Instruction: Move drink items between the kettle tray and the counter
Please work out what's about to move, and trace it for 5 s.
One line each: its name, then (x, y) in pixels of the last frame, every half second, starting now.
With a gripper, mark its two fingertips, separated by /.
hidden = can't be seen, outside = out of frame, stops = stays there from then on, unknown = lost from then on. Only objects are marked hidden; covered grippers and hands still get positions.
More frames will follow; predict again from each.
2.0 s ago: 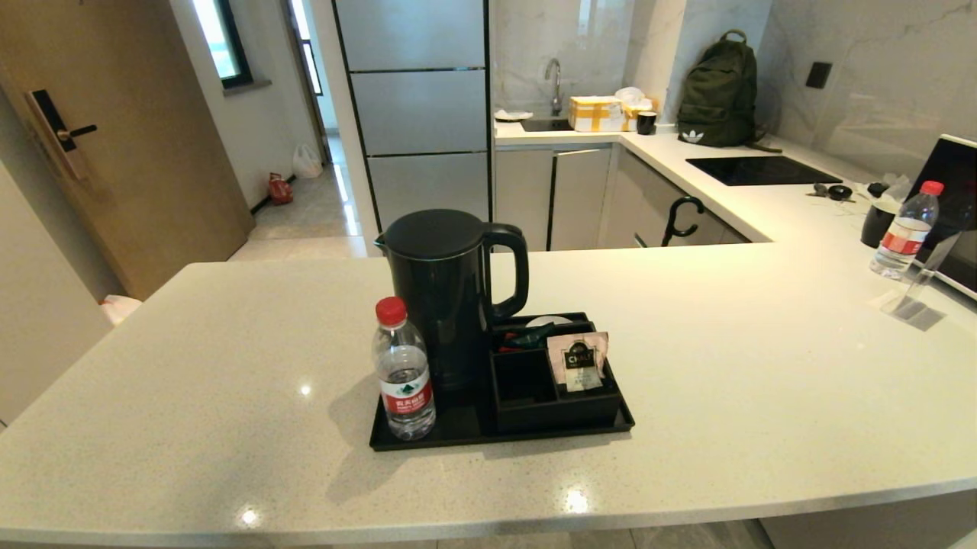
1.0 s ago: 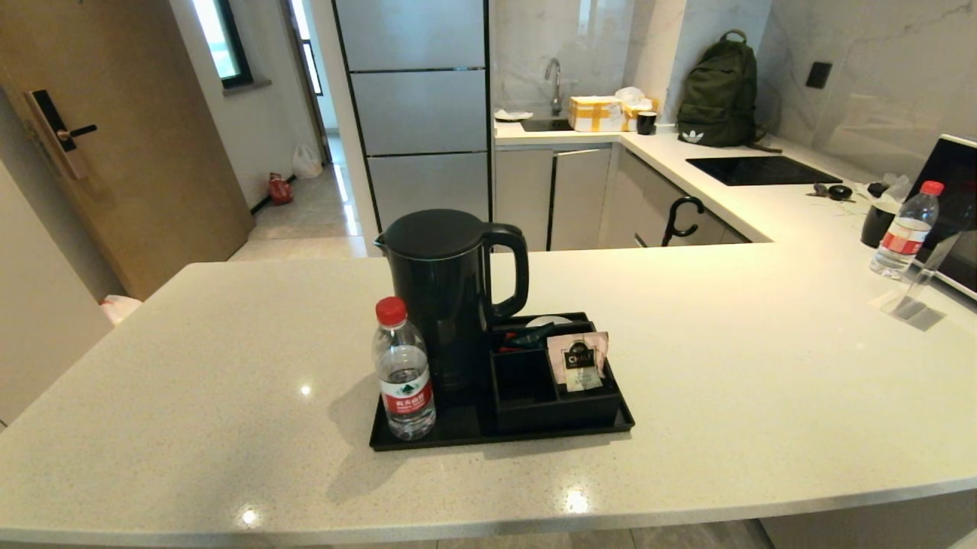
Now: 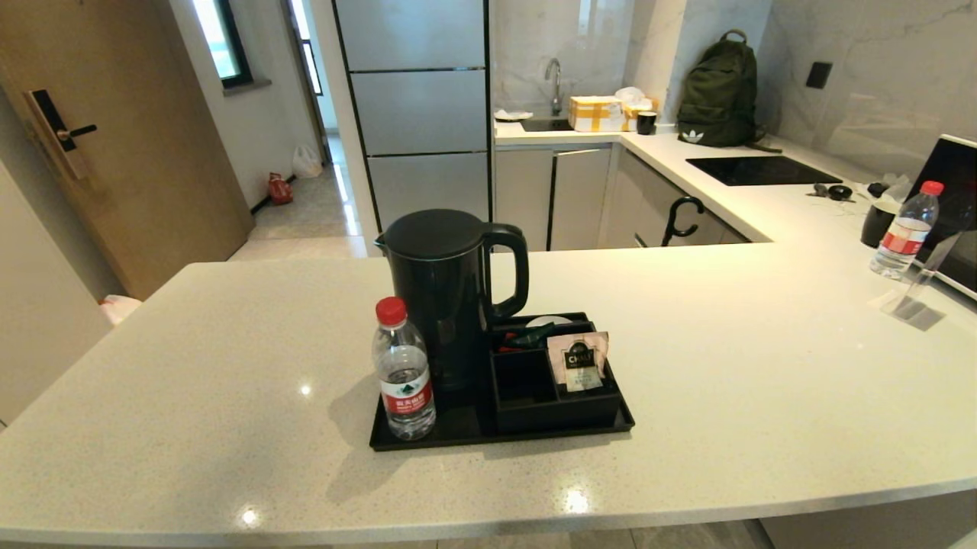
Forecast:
clear water bottle with red cap: (403, 374) (403, 374) (403, 374) (403, 374) (404, 373) (409, 372) (419, 367) (395, 359) (328, 351) (274, 347) (271, 359)
robot's left gripper: outside (29, 514)/(33, 516) (288, 428)/(291, 430) (358, 399)/(398, 419) (362, 376)/(421, 400) (389, 354)/(455, 380) (407, 365)/(442, 379) (380, 335)/(416, 345) (284, 328)/(326, 325) (264, 362)/(303, 360) (261, 387)/(303, 386)

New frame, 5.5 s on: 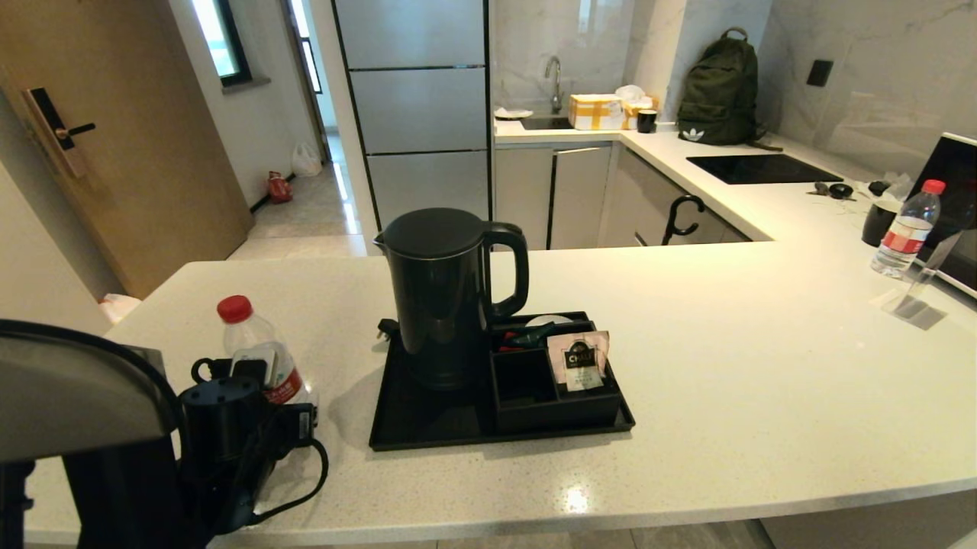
robot's left gripper: (252, 394)/(315, 392) (236, 387)/(311, 385) (201, 379)/(289, 381) (156, 365)/(262, 374) (136, 341)/(182, 345) outside outside outside outside outside outside

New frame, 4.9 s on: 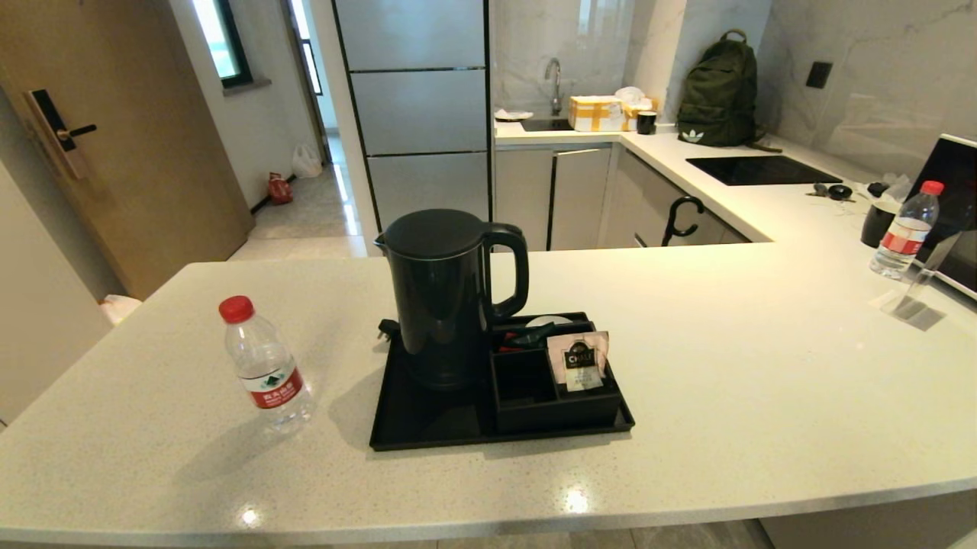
robot's right gripper: outside outside outside outside outside (959, 419)/(962, 419) (742, 336)/(744, 336) (636, 333)/(645, 335) (596, 343)/(639, 349) (572, 342)/(626, 348) (558, 344)/(615, 350)

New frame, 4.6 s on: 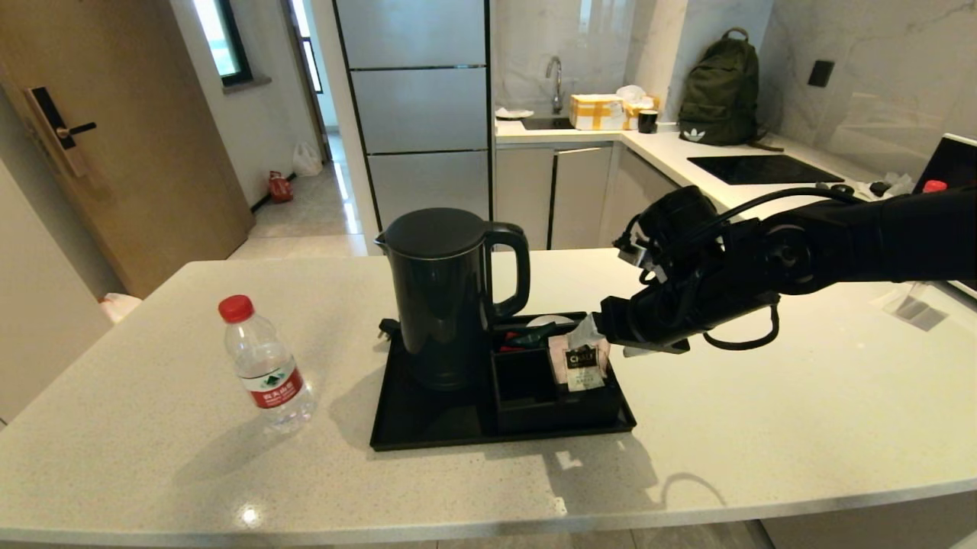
pink and black tea packet: (579, 363) (579, 363) (579, 363) (585, 353) (618, 332) (696, 338) (749, 347) (732, 367) (724, 377) stops
robot's right gripper: (567, 341)/(621, 347) (558, 345)/(615, 351) (578, 347)/(595, 349) (587, 345)/(589, 345) (637, 293)/(639, 293) (769, 293)/(772, 293) (765, 333)/(767, 333) (735, 342)/(771, 352) (749, 331)/(809, 346) (918, 342)/(921, 343) outside

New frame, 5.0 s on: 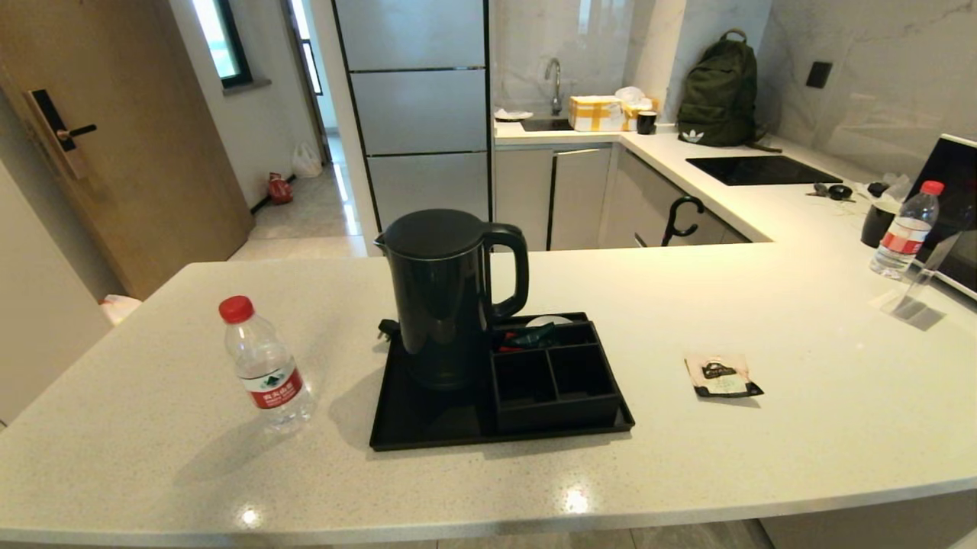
robot's right gripper: outside (970, 406)/(972, 405) (686, 301)/(688, 300) (543, 290)/(578, 285) (507, 271)/(563, 272) (503, 264)/(565, 267) (498, 267)/(561, 268) (496, 261)/(558, 259) (495, 258)/(557, 255) (509, 256)/(547, 254) (526, 247)/(540, 246)

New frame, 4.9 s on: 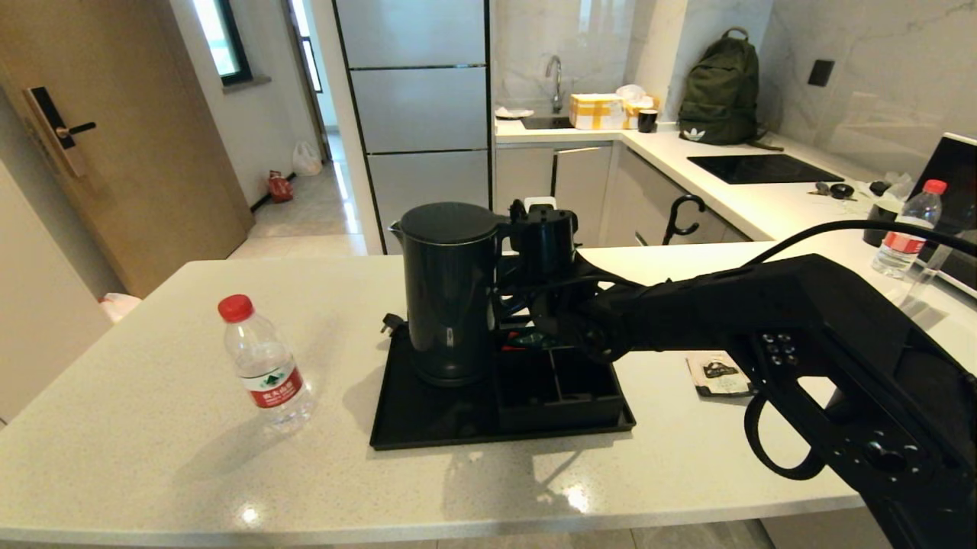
black electric kettle: (456, 288) (458, 273) (459, 258) (488, 238) (629, 202) (742, 190) (798, 224) (854, 257) (885, 281) (879, 291) (876, 296)
robot's right gripper: (524, 251)/(537, 251) (525, 236)/(540, 236) (520, 233)/(535, 233) (540, 193)/(557, 193) (675, 137)/(694, 138) (865, 157)/(888, 160) (971, 216)/outside outside outside (971, 294)/outside (972, 298)/outside

